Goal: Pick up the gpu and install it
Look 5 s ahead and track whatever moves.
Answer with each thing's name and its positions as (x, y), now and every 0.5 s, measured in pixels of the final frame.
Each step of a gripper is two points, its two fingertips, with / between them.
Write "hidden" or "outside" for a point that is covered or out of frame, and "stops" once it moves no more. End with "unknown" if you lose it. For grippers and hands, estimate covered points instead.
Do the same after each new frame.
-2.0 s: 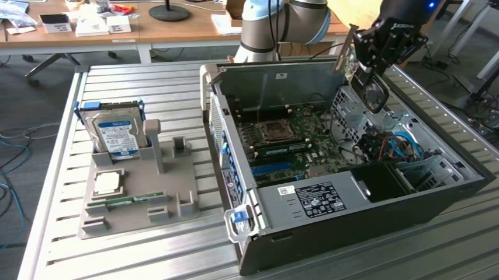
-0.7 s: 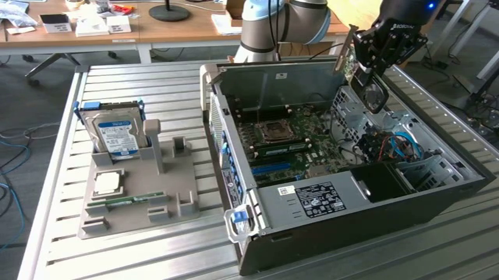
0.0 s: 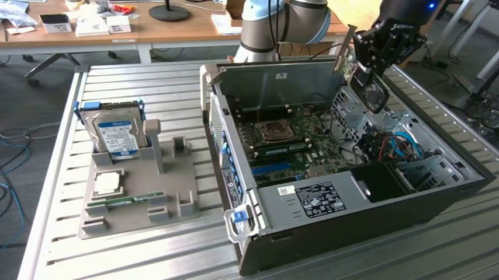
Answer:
green graphics card with black fan: (363, 76) (362, 76) (361, 76) (359, 77) (358, 77) (356, 78) (355, 79) stops

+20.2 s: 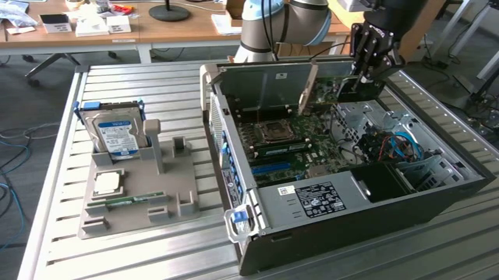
green graphics card with black fan: (342, 89) (340, 90) (338, 90) (337, 90) (336, 90) (335, 90) (335, 90) (334, 90) (332, 90) (329, 91) (324, 91)
gripper: (354, 83)/(358, 89) (352, 83)/(356, 89) (350, 84)/(353, 89) (349, 84)/(353, 90) (348, 84)/(352, 90) (348, 84)/(352, 90) (348, 84)/(352, 90) (347, 84)/(350, 90) (345, 84)/(349, 90) (341, 85)/(345, 91) (337, 85)/(340, 91)

